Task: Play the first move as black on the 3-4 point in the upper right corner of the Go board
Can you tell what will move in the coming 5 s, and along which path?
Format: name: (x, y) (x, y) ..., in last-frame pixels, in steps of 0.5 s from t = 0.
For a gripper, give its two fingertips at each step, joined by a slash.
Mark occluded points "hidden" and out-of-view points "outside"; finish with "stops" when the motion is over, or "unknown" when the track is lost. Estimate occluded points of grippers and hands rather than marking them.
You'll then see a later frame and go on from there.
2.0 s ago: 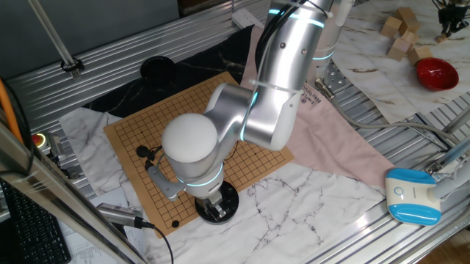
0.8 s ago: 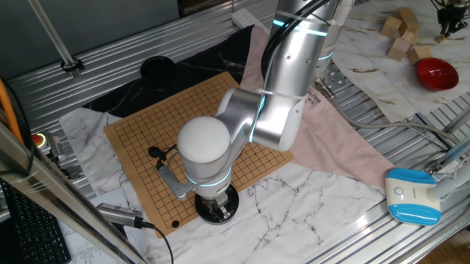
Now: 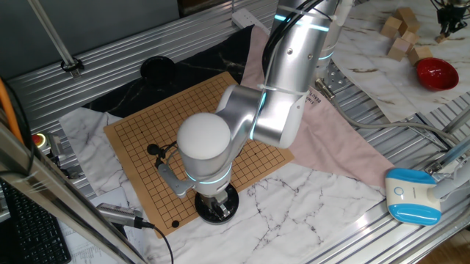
black Go stone: (220, 206) (220, 206) (220, 206) (221, 205) (221, 205) (221, 203) (222, 201) (223, 199) (223, 198) stops
gripper: (216, 210)/(215, 208) (217, 210)/(214, 206) (219, 208)/(215, 203) (220, 209)/(216, 204) (219, 209)/(215, 205) (218, 206)/(216, 204) (219, 203)/(215, 199) (222, 203)/(217, 199) (223, 203)/(218, 199) (225, 204)/(220, 200) (227, 203)/(222, 200)

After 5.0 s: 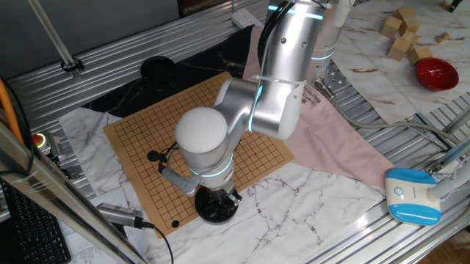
black Go stone: (227, 197) (223, 198) (218, 195) (209, 194) (208, 193) (207, 194) (205, 195) (202, 195) (190, 190) (178, 184) (174, 186)
gripper: (227, 203)/(222, 200) (221, 201)/(220, 201) (212, 197)/(211, 196) (201, 196)/(201, 195) (200, 192)/(200, 192) (201, 193)/(200, 192) (200, 194)/(200, 193) (199, 191)/(198, 190) (184, 180)/(184, 179) (175, 184)/(174, 183) (170, 186)/(169, 185)

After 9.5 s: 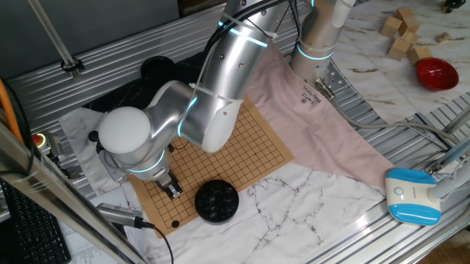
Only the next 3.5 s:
small wooden cube: (445, 9) (445, 9) (445, 9) (447, 9) (450, 10) (452, 10) (462, 11) (466, 12)
gripper: (173, 188)/(173, 187) (174, 188)/(173, 187) (174, 188)/(173, 186) (176, 192)/(169, 183) (175, 195)/(164, 177) (172, 188)/(166, 179) (167, 183)/(167, 183) (168, 182)/(168, 182)

